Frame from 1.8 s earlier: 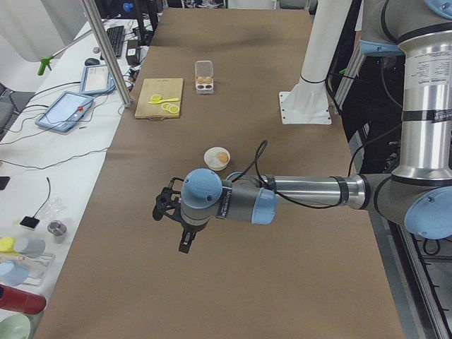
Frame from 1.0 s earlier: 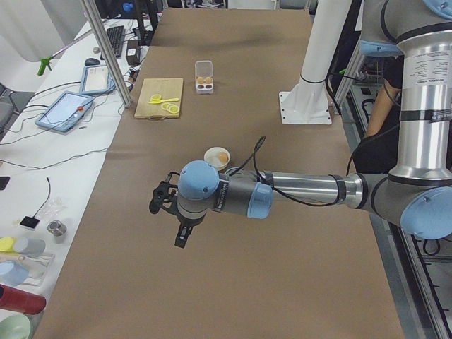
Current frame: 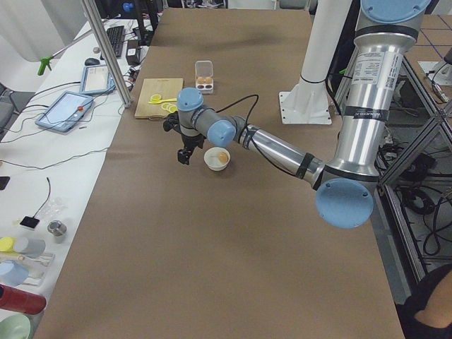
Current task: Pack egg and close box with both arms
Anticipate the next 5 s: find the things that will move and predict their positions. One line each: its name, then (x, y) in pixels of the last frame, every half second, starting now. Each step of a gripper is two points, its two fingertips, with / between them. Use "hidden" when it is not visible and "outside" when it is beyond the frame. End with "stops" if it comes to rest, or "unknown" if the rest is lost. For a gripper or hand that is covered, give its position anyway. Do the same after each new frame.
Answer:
robot's left gripper: (186, 166)/(199, 151) (196, 159)/(210, 147) (209, 156)/(222, 146) (216, 158)/(228, 148) (218, 160)/(229, 151) (217, 158)/(228, 150) (216, 158)/(226, 150) (217, 160)/(226, 153) stops

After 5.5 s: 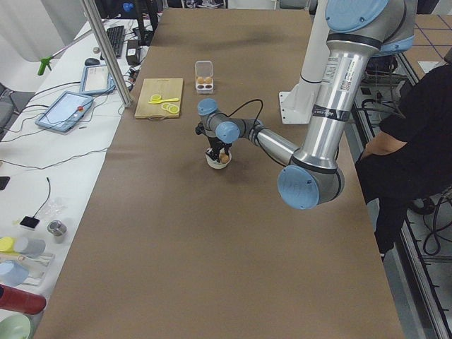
brown egg: (224, 158) (223, 158) (223, 157) (220, 149) (212, 129) (205, 112) (202, 100) (201, 89) (203, 81) (206, 73) (205, 74)
robot's left gripper: (219, 162)/(227, 155) (219, 163)/(227, 157) (219, 161)/(226, 155) (214, 149)/(222, 144) (207, 133)/(214, 127) (199, 112)/(205, 106) (198, 101)/(203, 95) (205, 87)/(210, 81) (208, 80)/(212, 74) (205, 77)/(210, 71) (202, 80)/(206, 74)

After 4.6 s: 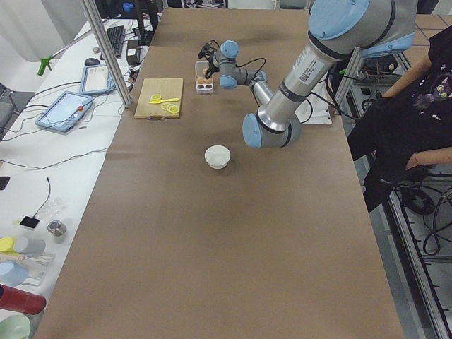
brown egg: (206, 72) (205, 74) (204, 76) (203, 78) (205, 80) (206, 82) (207, 83) (208, 84) (208, 85) hidden hidden
robot's left gripper: (205, 77)/(209, 71) (202, 80)/(206, 74) (201, 82)/(205, 76) (202, 82)/(205, 76) (201, 81)/(205, 76) (202, 83)/(206, 78) (204, 82)/(208, 77) (205, 81)/(208, 76) (204, 82)/(209, 75) (202, 83)/(207, 76) (193, 96)/(199, 89)

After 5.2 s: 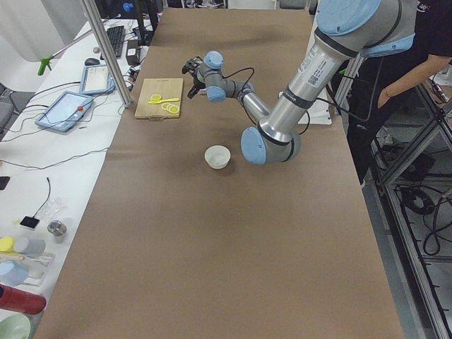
robot's left gripper: (187, 101)/(195, 93) (171, 128)/(180, 118) (155, 158)/(167, 147) (154, 177)/(166, 165) (156, 184)/(168, 171) (156, 185)/(167, 172) (155, 186)/(167, 173) (154, 195)/(166, 182) (155, 203)/(167, 189) (158, 208)/(170, 194) (158, 210)/(170, 195)
robot's right gripper: outside outside (219, 8)/(217, 2) (222, 27)/(217, 23) (224, 46)/(219, 42) (216, 53)/(212, 49) (207, 59)/(204, 55) (204, 65)/(201, 62) (205, 71)/(203, 68) (206, 74)/(204, 71) (202, 61)/(198, 56)

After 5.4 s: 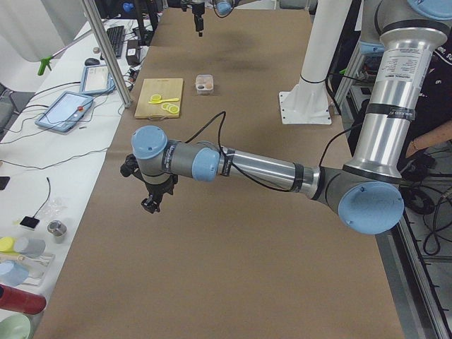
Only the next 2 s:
robot's left gripper: (158, 210)/(170, 195) (155, 220)/(167, 202) (152, 235)/(162, 214) (148, 258)/(158, 237) (143, 263)/(151, 237)
robot's right gripper: (200, 41)/(197, 36) (201, 17)/(198, 11) (208, 5)/outside outside outside

